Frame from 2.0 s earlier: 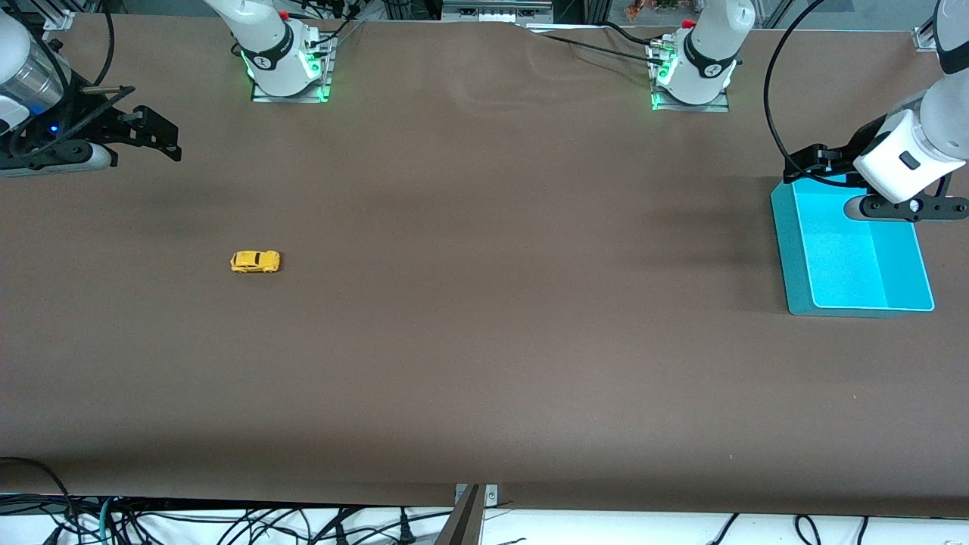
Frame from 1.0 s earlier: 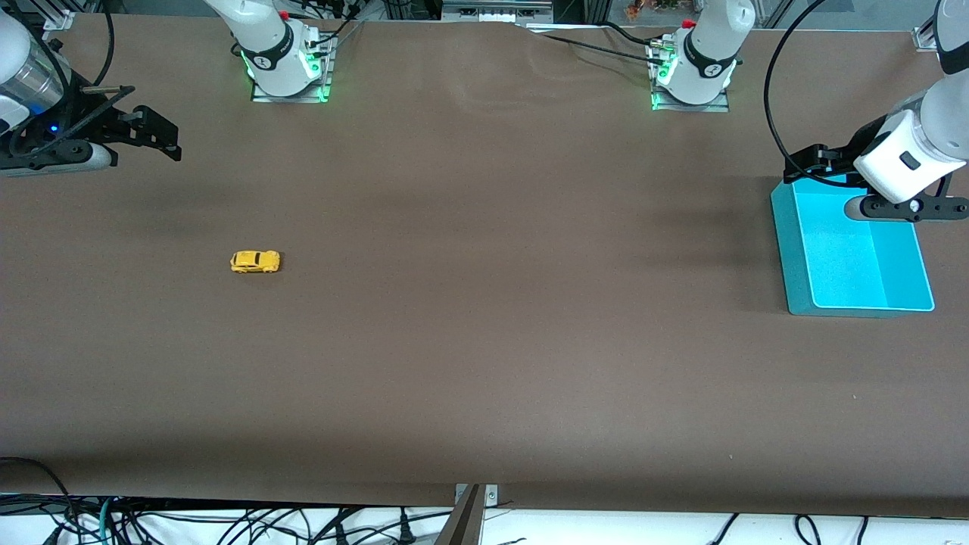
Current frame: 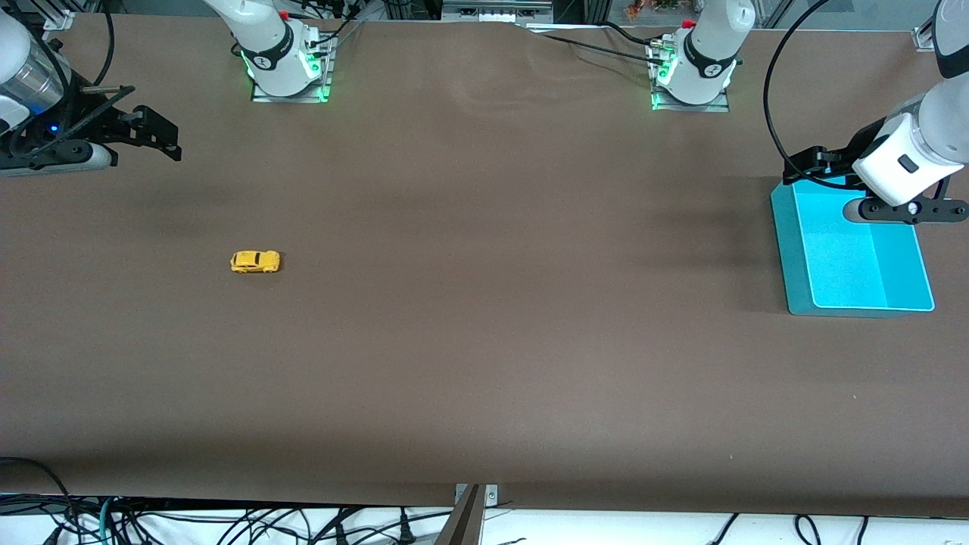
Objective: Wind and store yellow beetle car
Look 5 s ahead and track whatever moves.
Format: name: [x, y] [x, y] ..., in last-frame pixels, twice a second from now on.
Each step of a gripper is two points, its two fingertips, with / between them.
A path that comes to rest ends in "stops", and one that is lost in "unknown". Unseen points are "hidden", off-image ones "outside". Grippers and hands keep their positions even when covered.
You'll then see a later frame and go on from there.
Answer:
yellow beetle toy car: [256, 262] [256, 262] [256, 262] [256, 262] [256, 262] [256, 262] [256, 262] [256, 262] [258, 261] [260, 261] [289, 261]
robot's left gripper: [788, 177]/[844, 179] [788, 177]/[844, 179] [788, 177]/[844, 179] [788, 177]/[844, 179] [788, 177]/[844, 179] [788, 178]/[844, 179] [784, 177]/[841, 179] [782, 170]/[837, 186] [784, 162]/[834, 191] [785, 155]/[828, 191] [763, 154]/[804, 193]
robot's right gripper: [118, 161]/[176, 155] [118, 161]/[176, 155] [118, 161]/[176, 155] [119, 160]/[176, 155] [132, 167]/[187, 159] [173, 203]/[219, 180] [217, 236]/[244, 201] [239, 268]/[251, 232] [245, 271]/[255, 237] [250, 264]/[254, 249] [287, 264]/[287, 248]

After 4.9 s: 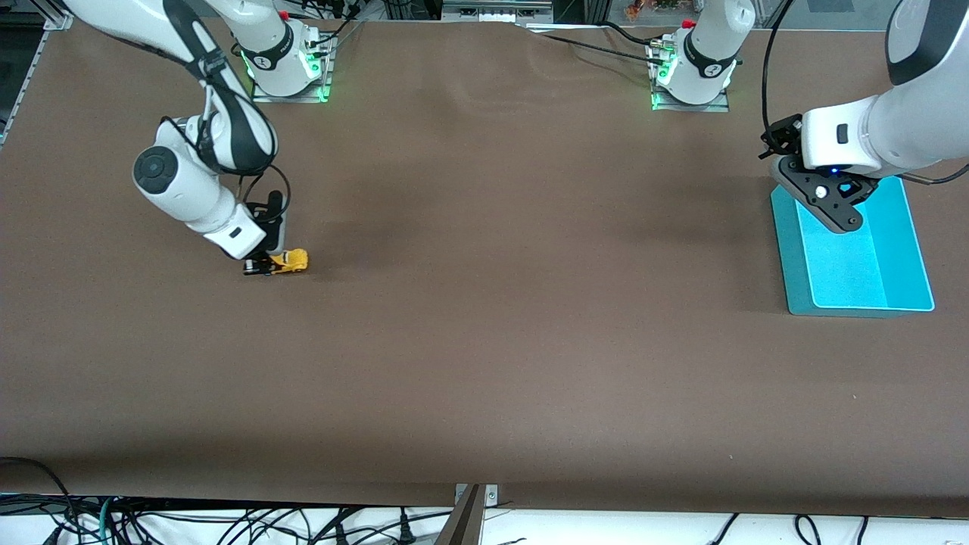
yellow beetle toy car: [285, 262] [299, 259] [281, 262] [234, 266] [204, 266] [220, 265] [348, 266] [531, 268] [625, 267] [713, 267] [749, 266]
robot's left gripper: [767, 155]/[808, 193] [765, 157]/[805, 195] [760, 158]/[800, 196] [753, 156]/[791, 196] [752, 161]/[785, 205] [745, 169]/[771, 215] [748, 186]/[767, 232] [763, 199]/[781, 244] [749, 201]/[758, 244] [756, 218]/[760, 260] [758, 226]/[761, 265]
robot's right gripper: [277, 267]/[279, 251] [293, 265]/[294, 249] [277, 268]/[278, 253] [225, 272]/[227, 257] [191, 271]/[195, 256] [201, 276]/[205, 252] [191, 297]/[194, 257] [128, 265]/[153, 220] [109, 223]/[159, 193] [117, 193]/[173, 184] [123, 185]/[178, 180]

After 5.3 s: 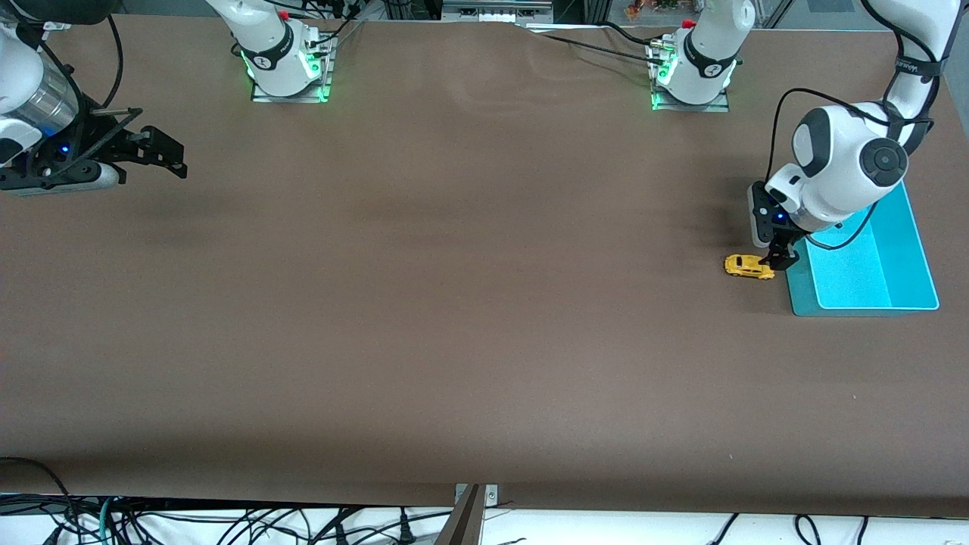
yellow beetle toy car: [749, 266] [749, 266] [749, 266] [749, 266] [749, 263] [748, 258] [786, 239] [857, 223] [867, 230] [850, 243] [844, 248]
robot's left gripper: [758, 225]/[763, 262] [750, 227]/[755, 263] [748, 232]/[754, 268] [744, 236]/[750, 271] [744, 249]/[747, 270] [744, 248]/[746, 266] [779, 225]/[780, 246] [875, 207]/[878, 228] [867, 222]/[869, 241] [847, 236]/[849, 254] [843, 239]/[845, 256]
robot's right gripper: [126, 179]/[182, 173] [121, 175]/[176, 170] [121, 177]/[177, 171] [119, 182]/[175, 176] [120, 204]/[175, 197] stops

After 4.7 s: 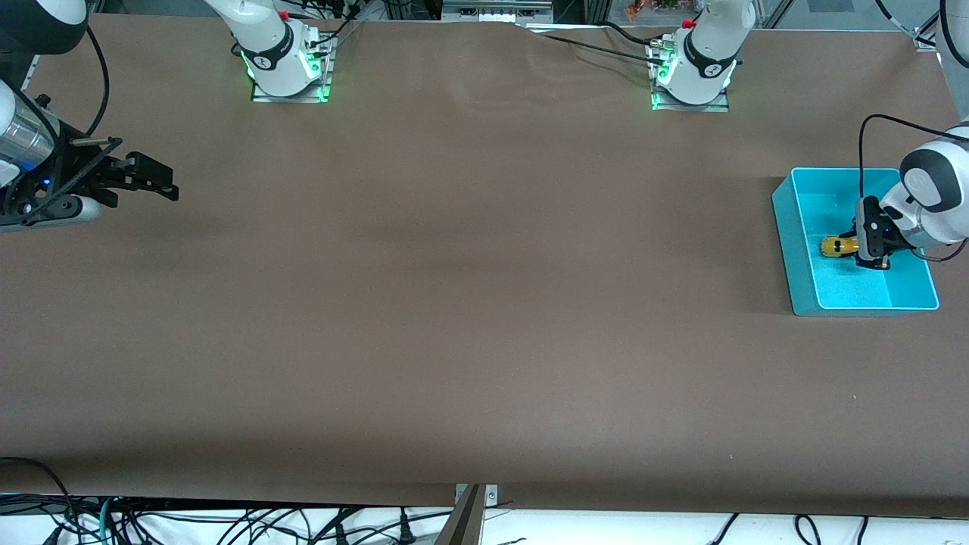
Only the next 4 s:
robot's left gripper: [844, 238]/[845, 256] [839, 236]/[842, 260] [864, 211]/[868, 252] [852, 211]/[870, 253] [792, 221]/[827, 258] [749, 198]/[800, 221] [765, 190]/[820, 197] [774, 192]/[828, 198] [773, 193]/[828, 198]

